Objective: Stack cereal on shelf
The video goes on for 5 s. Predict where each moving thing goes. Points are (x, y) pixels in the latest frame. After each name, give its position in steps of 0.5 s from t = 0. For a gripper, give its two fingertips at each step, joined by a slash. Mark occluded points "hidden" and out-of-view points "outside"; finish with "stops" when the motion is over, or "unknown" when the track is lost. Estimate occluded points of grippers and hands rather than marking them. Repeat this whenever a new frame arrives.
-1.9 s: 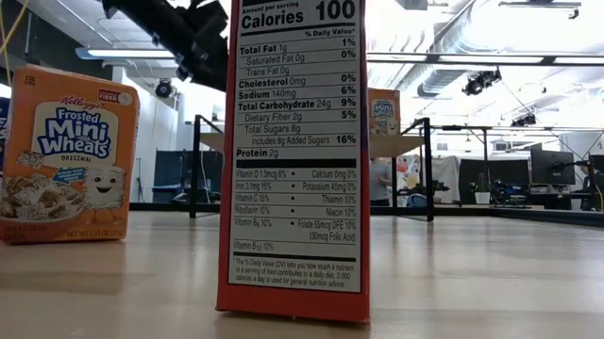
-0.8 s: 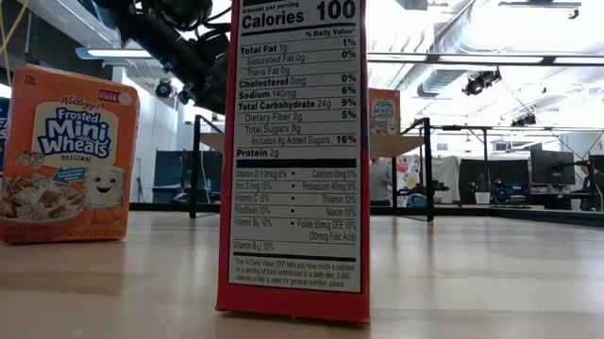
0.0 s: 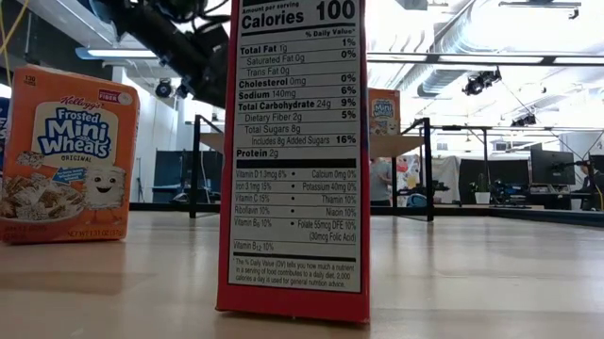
robot's left gripper: (236, 109)/(247, 105) (228, 74)/(237, 64) (207, 33)/(211, 9) outside (164, 2)/outside (150, 23)/outside (128, 28)/outside (92, 43)/(91, 20) (75, 58)/(67, 39) (53, 94)/(42, 84) (51, 110)/(38, 100)
robot's right gripper: outside outside/(333, 0) outside outside outside outside outside/(335, 2) outside/(340, 7) outside/(342, 7) outside outside

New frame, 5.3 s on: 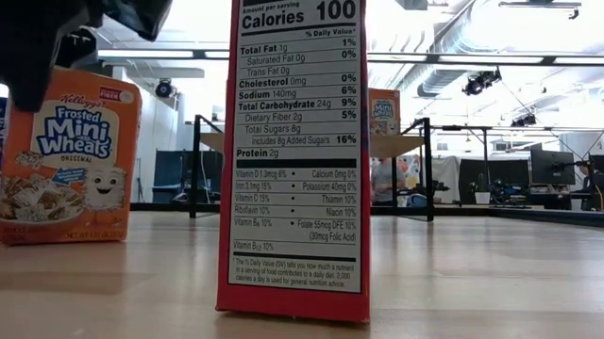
orange Mini-Wheats cereal box: (69, 155) (83, 150) (98, 145) (128, 127) (187, 92) hidden (323, 40) (337, 21) (350, 6) stops
robot's left gripper: (46, 122)/(33, 113) (57, 123)/(45, 116) (67, 124)/(52, 116) (102, 105)/(92, 92) (154, 78)/(149, 61) (228, 56)/(227, 34) (265, 43)/(265, 24) (294, 21)/(295, 5) (308, 5)/outside (313, 5)/outside (313, 5)/outside
robot's right gripper: outside outside outside/(347, 0) outside/(351, 4) outside outside outside outside outside outside outside

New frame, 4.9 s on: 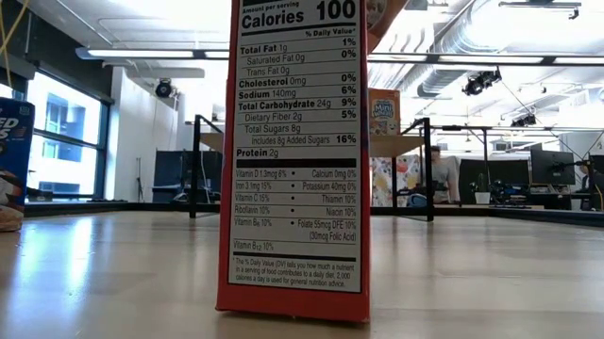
orange Mini-Wheats cereal box: (351, 4) (354, 3) (356, 2) (372, 1) (391, 0) (407, 6) (401, 38) (397, 53) (394, 68) (388, 85) (385, 97)
robot's left gripper: (313, 5)/outside outside outside outside outside outside (257, 5)/outside outside (228, 7)/outside (230, 11)/outside (229, 13)/outside
robot's right gripper: outside outside outside outside outside outside (389, 7)/(387, 15) (390, 30)/(387, 37) (401, 38)/(395, 44) (392, 62)/(387, 67) (389, 70)/(386, 74)

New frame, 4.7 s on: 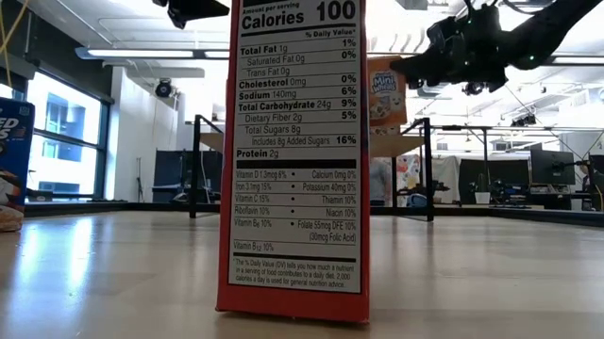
orange Mini-Wheats cereal box: (384, 91) (385, 101) (385, 103) (385, 106) stops
robot's right gripper: (390, 65)/(385, 69) (389, 74)/(386, 78) (388, 79)/(385, 83) (387, 84)/(385, 88) (387, 84)/(385, 89) (387, 87)/(385, 92) (390, 88)/(389, 94) (392, 89)/(391, 95) (392, 89)/(391, 94) (393, 83)/(392, 92) (404, 55)/(400, 66)

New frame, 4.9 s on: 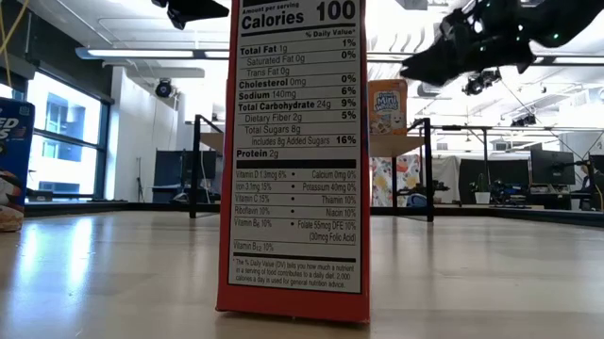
robot's right gripper: (402, 63)/(400, 73) (408, 23)/(396, 39) outside/(392, 12) outside outside outside outside outside outside outside outside

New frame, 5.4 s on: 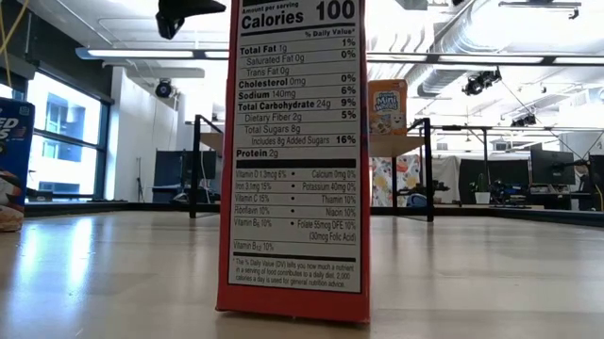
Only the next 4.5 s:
red Froot Loops cereal box: (295, 149) (296, 149) (298, 149) (303, 149) (283, 128) (233, 94) (209, 89) (215, 87) (229, 91) (243, 94)
robot's left gripper: (226, 8)/outside (233, 22)/outside (235, 25)/outside (235, 25)/outside (235, 25)/outside (235, 22)/outside (230, 29)/(235, 12) (219, 26)/(227, 14) (218, 20)/(226, 8) (218, 20)/(226, 9)
robot's right gripper: outside outside/(290, 1) (376, 16)/(276, 42) (370, 46)/(282, 67) (352, 46)/(289, 63) (258, 29)/(231, 50) (232, 57)/(223, 72) (231, 61)/(233, 71) (239, 59)/(244, 66) (251, 71)/(259, 76)

